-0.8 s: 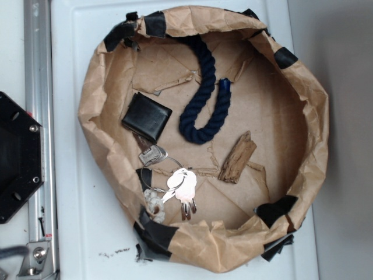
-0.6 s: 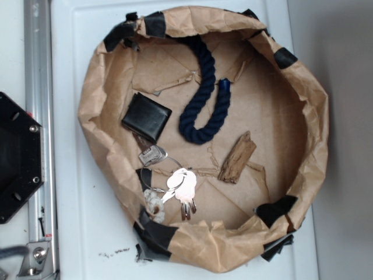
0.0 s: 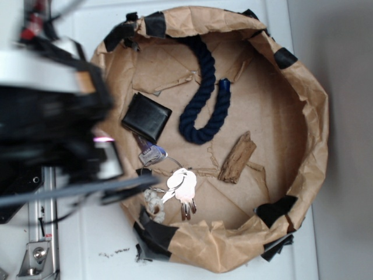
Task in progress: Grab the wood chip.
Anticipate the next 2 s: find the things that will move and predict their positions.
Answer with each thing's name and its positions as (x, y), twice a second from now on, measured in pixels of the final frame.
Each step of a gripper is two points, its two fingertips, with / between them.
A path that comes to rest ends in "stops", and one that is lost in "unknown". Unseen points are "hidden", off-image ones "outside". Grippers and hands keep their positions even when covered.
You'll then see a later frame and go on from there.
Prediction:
robot's right gripper: (88, 84)/(108, 154) (184, 103)/(226, 145) (217, 149)/(255, 188) (228, 163)/(251, 198) (215, 159)/(229, 191)

